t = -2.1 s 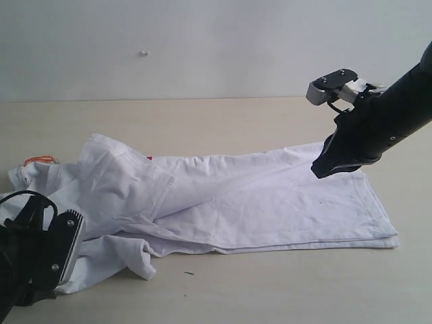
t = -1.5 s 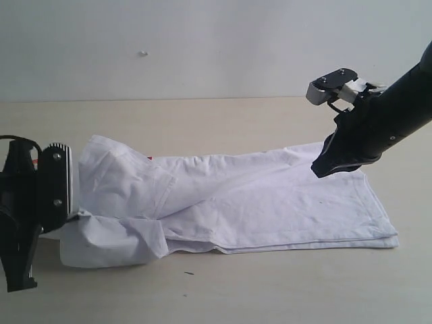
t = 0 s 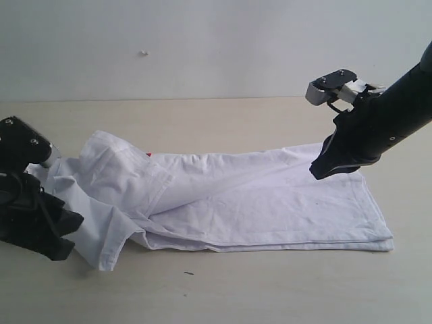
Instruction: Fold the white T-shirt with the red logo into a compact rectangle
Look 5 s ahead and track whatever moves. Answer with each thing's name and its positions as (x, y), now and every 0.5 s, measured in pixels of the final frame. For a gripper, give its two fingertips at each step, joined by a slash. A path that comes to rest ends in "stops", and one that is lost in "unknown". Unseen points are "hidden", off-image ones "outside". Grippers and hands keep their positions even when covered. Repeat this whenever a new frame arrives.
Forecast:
robot's left gripper: (62, 207)/(82, 224) (84, 255)/(114, 268) (90, 258)/(117, 272) (114, 220)/(117, 221) (114, 175)/(117, 178) (109, 128)/(124, 147) (90, 184)/(92, 210) (74, 159)/(79, 201) (80, 102)/(99, 139) (13, 115)/(29, 127) (82, 157)/(83, 157)

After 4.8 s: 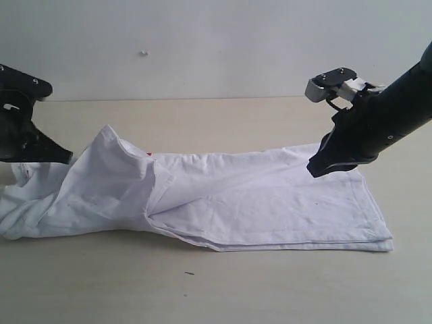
white T-shirt with red logo: (192, 196) (192, 196) (192, 197) (192, 197) (192, 197) (192, 197) (189, 198) (181, 198) (176, 198) stops
robot's left gripper: (30, 144)/(31, 145) (110, 173)/(111, 173) (105, 175)/(126, 180) (44, 111)/(56, 113) (5, 144)/(12, 144) (67, 167)/(72, 166) (68, 204)/(72, 203) (42, 208)/(48, 208) (7, 153)/(35, 151) outside outside
robot's right gripper: (308, 173)/(309, 173) (308, 173)/(308, 173) (308, 173)/(308, 173) (307, 176)/(307, 176) (307, 177)/(307, 177) (293, 145)/(293, 145) (302, 202)/(302, 202) (311, 215)/(312, 215) (311, 221)/(311, 221) (306, 223)/(306, 223) (304, 224)/(305, 224)

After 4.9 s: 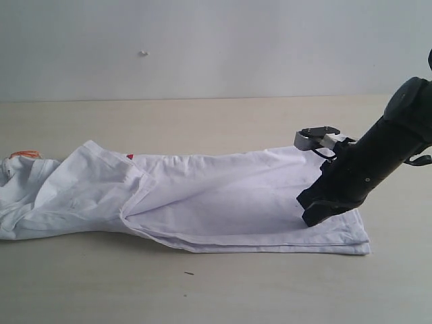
white T-shirt with red logo: (176, 198) (177, 198) (173, 196) (154, 188) (135, 180) (187, 188) (200, 200) (200, 200) (200, 200) (202, 202) (197, 205)
robot's left gripper: outside outside/(14, 193) (31, 209)/(47, 203) (4, 182)/(8, 181) outside (182, 122)/(186, 121) (216, 137)/(254, 144) (140, 163)/(165, 180) (142, 206)/(167, 217) (151, 212)/(157, 215) (133, 222)/(133, 222)
robot's right gripper: (304, 224)/(305, 224) (304, 225)/(304, 225) (304, 225)/(304, 225) (303, 225)/(304, 225) (300, 223)/(300, 223) (293, 211)/(293, 211) (295, 208)/(295, 208) (291, 194)/(291, 194) stops

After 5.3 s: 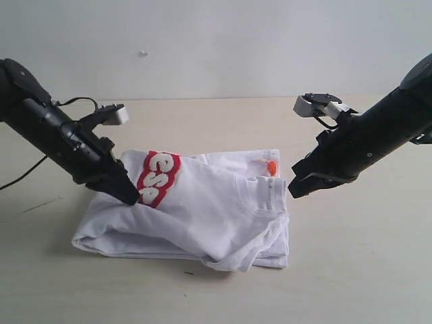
robot's left gripper: (136, 201)/(136, 201) (133, 195)/(134, 195) (140, 177)/(158, 182) (173, 188)/(191, 189) (166, 150)/(186, 155) (97, 133)/(119, 132) (40, 88)/(71, 86) outside outside outside/(5, 194) outside/(15, 211)
robot's right gripper: (289, 195)/(289, 195) (288, 195)/(289, 195) (288, 195)/(289, 195) (288, 195)/(289, 195) (288, 195)/(289, 195) (318, 131)/(318, 131) (362, 102)/(363, 102) (426, 76)/(426, 76) outside outside outside

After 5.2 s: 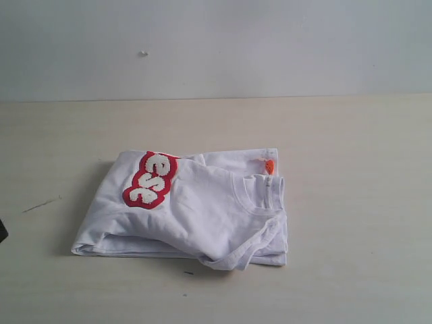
robot's left gripper: outside/(20, 222) outside/(22, 226) outside/(23, 227) outside/(29, 243) (16, 229)/(17, 230) (17, 231)/(17, 232) (17, 231)/(17, 232) (17, 231)/(17, 232) (17, 231)/(17, 232) outside outside

